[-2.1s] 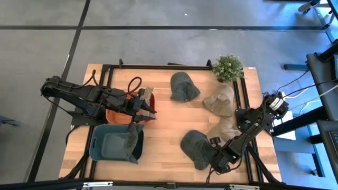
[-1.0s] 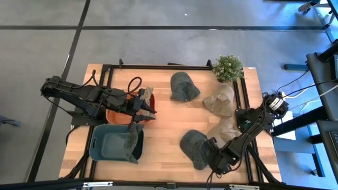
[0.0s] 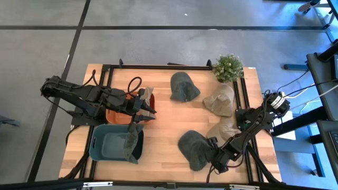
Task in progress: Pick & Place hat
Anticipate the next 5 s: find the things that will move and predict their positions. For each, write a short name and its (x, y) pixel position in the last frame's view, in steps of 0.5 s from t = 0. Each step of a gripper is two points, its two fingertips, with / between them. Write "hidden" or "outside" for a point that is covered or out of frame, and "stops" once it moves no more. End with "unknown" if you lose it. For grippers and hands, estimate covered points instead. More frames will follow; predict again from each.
dark green cap: (195, 150) (188, 145) (181, 141) (171, 135) (163, 128) (161, 129) stops
robot's left gripper: (156, 113)/(155, 119) (157, 114)/(156, 119) (154, 126)/(150, 132) (160, 122)/(158, 128) (163, 119)/(161, 125) (164, 120)/(161, 129) (165, 119)/(163, 127) (165, 119)/(164, 125) (165, 116)/(164, 125) (165, 118)/(163, 126) (166, 119)/(165, 122)
robot's right gripper: (211, 156)/(211, 156) (206, 151)/(205, 151) (189, 135)/(189, 135) (176, 120)/(177, 120) (169, 119)/(169, 119) (167, 118)/(167, 118) (166, 118)/(166, 118) stops

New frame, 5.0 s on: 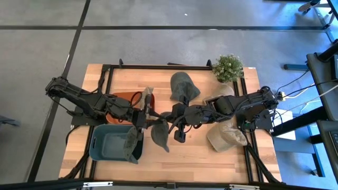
dark green cap: (161, 131) (156, 132) (142, 134) (131, 138) (122, 142) (121, 144) (125, 143) stops
robot's left gripper: (166, 119)/(165, 122) (163, 122)/(163, 122) (140, 124)/(140, 124) (119, 125)/(119, 125) (116, 133)/(116, 133) (118, 142)/(118, 142) (122, 140)/(122, 140) (123, 139)/(122, 140) (124, 135)/(123, 140) (124, 136)/(121, 144) (121, 140)/(118, 148)
robot's right gripper: (164, 119)/(164, 118) (164, 123)/(164, 117) (172, 110)/(175, 101) (173, 110)/(177, 101) (173, 108)/(177, 99) (172, 104)/(177, 96) stops

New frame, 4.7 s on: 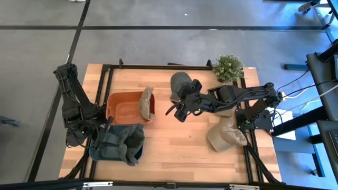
robot's left gripper: (123, 139)/(120, 146) (122, 137)/(119, 144) (122, 137)/(118, 143) (129, 123)/(126, 130) (140, 107)/(139, 114) (141, 107)/(141, 114) (143, 107)/(143, 115) (143, 111)/(142, 118) (143, 107)/(143, 114) stops
robot's right gripper: (172, 101)/(177, 93) (172, 101)/(176, 93) (172, 101)/(176, 93) (171, 103)/(176, 95) (186, 105)/(192, 99) (177, 110)/(181, 102) (181, 114)/(185, 107) (185, 100)/(190, 96) (186, 97)/(192, 95) (190, 98)/(196, 98) (180, 97)/(186, 96)

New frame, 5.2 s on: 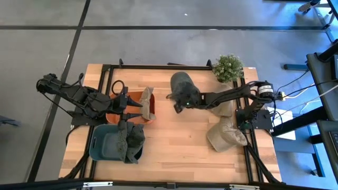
dark green cap: (184, 87) (184, 87) (184, 87) (183, 88) (179, 92) (175, 109) (172, 129) stops
robot's right gripper: (176, 101)/(181, 98) (179, 103)/(183, 98) (180, 98)/(184, 93) (180, 98)/(183, 95) (176, 107)/(178, 105) (175, 124)/(175, 121) (176, 146)/(177, 142) (186, 141)/(188, 138) (190, 139)/(194, 138) (189, 136)/(194, 134) (187, 137)/(190, 136)

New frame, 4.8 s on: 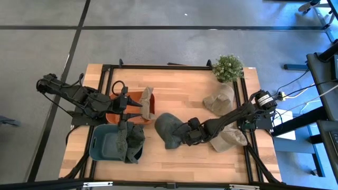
dark green cap: (172, 130) (172, 130) (172, 130) (172, 130) (172, 130) (172, 130) (171, 130) (169, 130) (167, 126) (167, 119) (166, 118)
robot's left gripper: (143, 107)/(142, 114) (143, 107)/(142, 115) (143, 109)/(142, 117) (143, 109)/(142, 117) (143, 109)/(142, 117) (143, 109)/(142, 116) (143, 108)/(142, 116) (145, 109)/(145, 117) (159, 122)/(157, 129) (164, 117)/(163, 124) (166, 112)/(165, 120)
robot's right gripper: (188, 136)/(192, 134) (190, 138)/(191, 136) (195, 138)/(195, 138) (191, 134)/(192, 134) (189, 134)/(192, 133) (187, 138)/(190, 136) (182, 140)/(185, 139) (181, 138)/(181, 138) (170, 125)/(170, 125) (171, 109)/(171, 109) (170, 108)/(170, 108)

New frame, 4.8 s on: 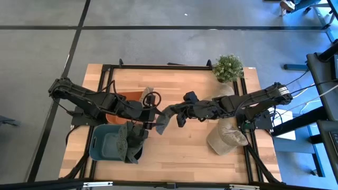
robot's left gripper: (165, 116)/(164, 124) (166, 111)/(165, 119) (166, 118)/(164, 125) (166, 116)/(164, 124) (166, 112)/(164, 119) (167, 112)/(165, 118) (166, 112)/(165, 116) (166, 113)/(165, 115) (165, 114)/(165, 114) (165, 115)/(165, 115) (165, 113)/(165, 117)
robot's right gripper: (171, 108)/(171, 108) (170, 110)/(170, 110) (169, 111)/(169, 111) (167, 112)/(168, 112) (166, 112)/(166, 112) (166, 114)/(166, 114) stops

